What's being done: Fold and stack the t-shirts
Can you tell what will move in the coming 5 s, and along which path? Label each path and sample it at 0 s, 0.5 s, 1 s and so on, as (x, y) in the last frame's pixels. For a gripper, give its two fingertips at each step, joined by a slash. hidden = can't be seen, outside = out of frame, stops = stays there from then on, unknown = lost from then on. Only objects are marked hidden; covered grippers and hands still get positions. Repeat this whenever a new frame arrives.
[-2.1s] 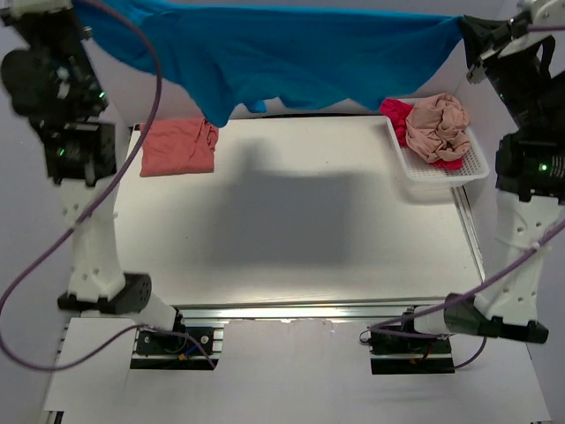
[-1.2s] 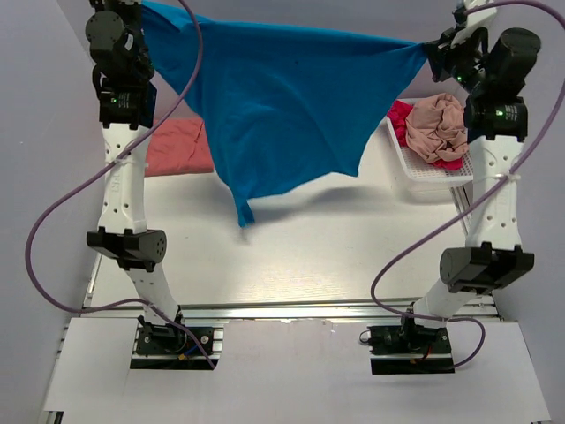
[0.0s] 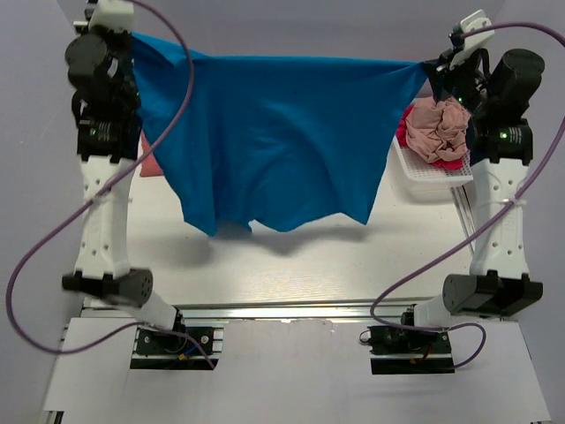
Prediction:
blue t-shirt: (267, 131) (288, 119) (276, 75) (269, 174) (275, 201) stops
robot's left gripper: (92, 23)/(93, 23) (143, 28)/(144, 28) (118, 8)/(120, 8) (146, 158)/(156, 160) (133, 140)/(172, 149) (173, 172)/(200, 179) (187, 142)/(214, 148) (209, 154)/(235, 162) (206, 157)/(232, 165) (205, 153)/(231, 162) (205, 149)/(232, 157)
robot's right gripper: (427, 60)/(427, 60) (415, 46)/(415, 46) (416, 51)/(416, 51) (391, 160)/(393, 158) (381, 181)/(402, 157) (364, 181)/(380, 168) (334, 174)/(348, 161) (338, 161)/(353, 149) (352, 167)/(371, 154) (358, 156)/(378, 144) (357, 165)/(372, 156)

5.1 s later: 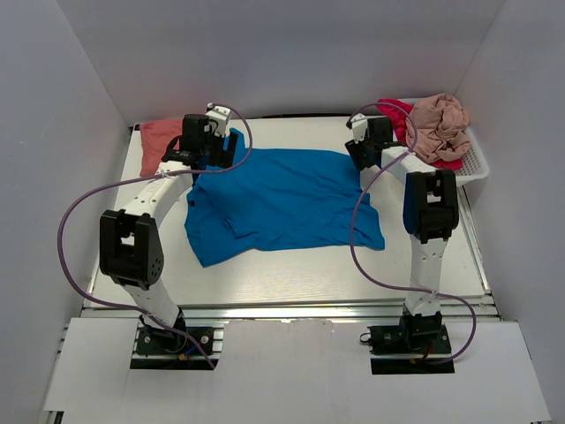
robot's left gripper: (205, 149)/(232, 157) (207, 149)/(233, 157) (208, 151)/(234, 159) (210, 152)/(236, 160) (212, 153)/(237, 161) (213, 153)/(238, 161) (213, 153)/(238, 161) (210, 151)/(236, 160) (178, 184)/(207, 194) (183, 215)/(209, 227) (188, 215)/(213, 228)
robot's right gripper: (357, 163)/(370, 155) (352, 161)/(365, 153) (355, 157)/(355, 157) (366, 138)/(366, 138) (358, 152)/(371, 144) (354, 160)/(360, 157) (357, 147)/(357, 147) (357, 156)/(376, 146) (341, 175)/(359, 159) (354, 212)/(371, 195) (376, 232)/(393, 217)

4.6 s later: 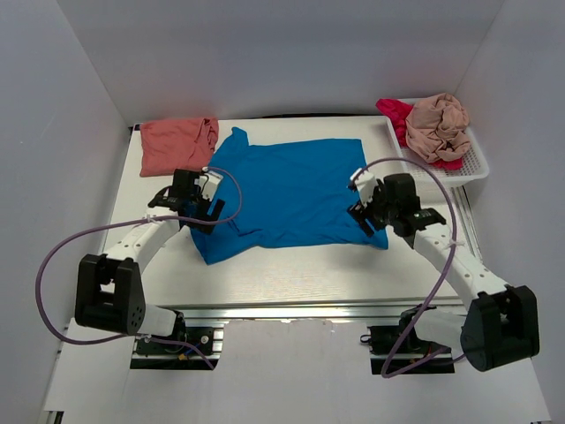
robot's left gripper: (184, 215)/(210, 227) (188, 218)/(212, 230) (186, 218)/(211, 226) (190, 212)/(215, 220) (198, 216)/(220, 223) (210, 222)/(212, 222) (203, 211)/(204, 212) (201, 210)/(202, 210) (199, 208)/(200, 208) (197, 193)/(198, 194) (191, 186)/(210, 192)
robot's right gripper: (359, 221)/(375, 204) (377, 234)/(394, 219) (378, 257)/(393, 244) (377, 253)/(387, 244) (376, 251)/(385, 243) (378, 248)/(382, 244) (381, 245)/(381, 245) (382, 227)/(382, 227) (378, 231)/(378, 231) (376, 202)/(376, 202) (367, 204)/(376, 198)

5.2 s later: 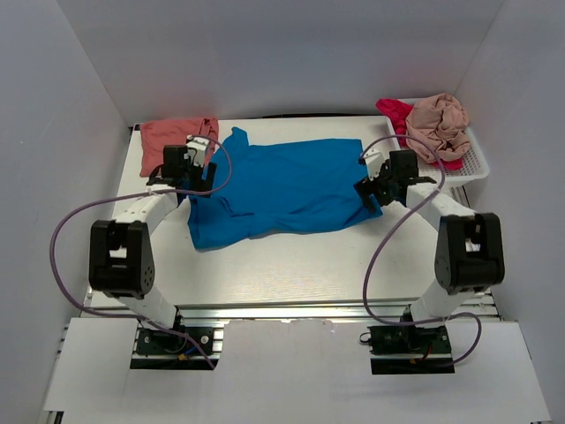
blue t-shirt: (278, 188) (278, 188) (278, 188) (278, 188) (280, 189) (290, 193) (295, 195) stops
robot's left gripper: (181, 180)/(208, 187) (167, 194)/(197, 202) (186, 227)/(211, 236) (189, 232)/(214, 241) (190, 227)/(215, 236) (189, 216)/(214, 226) (197, 202)/(221, 210) (207, 197)/(227, 203) (208, 196)/(225, 201) (212, 198)/(221, 201) (212, 202)/(220, 204)
robot's right gripper: (365, 203)/(385, 188) (367, 218)/(387, 202) (367, 222)/(384, 208) (373, 213)/(377, 210) (377, 216)/(377, 216) (390, 232)/(390, 232) (371, 195)/(395, 180) (348, 221)/(367, 203) (349, 219)/(369, 201) (347, 225)/(365, 207) (347, 225)/(366, 207)

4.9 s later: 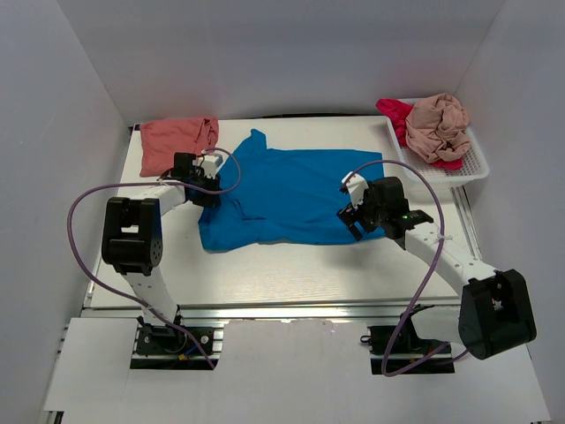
robot's left gripper: (213, 202)/(221, 204) (202, 187)/(212, 190) (206, 213)/(220, 217) (212, 211)/(222, 214) (214, 213)/(216, 213) (213, 196)/(213, 196) (218, 178)/(219, 179) (212, 188)/(235, 196) (195, 200)/(220, 210) (200, 220)/(224, 229) (200, 220)/(224, 229)
robot's right gripper: (347, 225)/(366, 207) (346, 227)/(364, 208) (344, 230)/(361, 211) (343, 232)/(360, 213) (341, 235)/(358, 215) (338, 240)/(354, 220) (337, 242)/(352, 222) (340, 240)/(355, 219) (372, 227)/(392, 209) (381, 227)/(388, 222) (400, 225)/(400, 225)

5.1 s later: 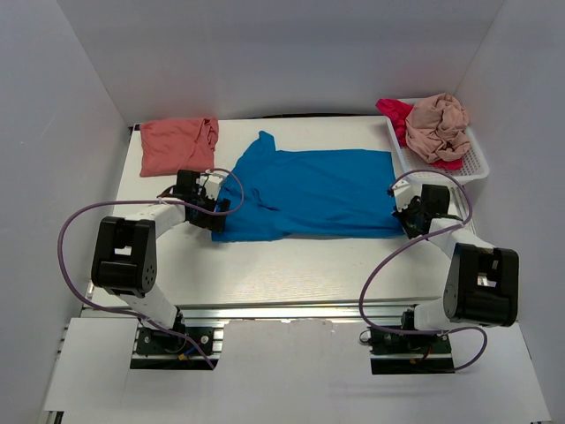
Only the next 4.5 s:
robot's left gripper: (200, 220)/(224, 229) (202, 212)/(224, 220) (215, 226)/(220, 229) (215, 233)/(223, 237) (215, 234)/(223, 238) (217, 235)/(223, 238) (218, 236)/(218, 236) (200, 229)/(200, 229) (188, 228)/(202, 233) (177, 202)/(201, 211)
robot's right gripper: (406, 226)/(406, 226) (407, 228)/(409, 227) (405, 229)/(407, 228) (402, 231)/(410, 226) (400, 235)/(414, 226) (400, 236)/(409, 230) (403, 232)/(403, 232) (408, 232)/(408, 232) (405, 235)/(424, 223) (392, 213)/(414, 198)

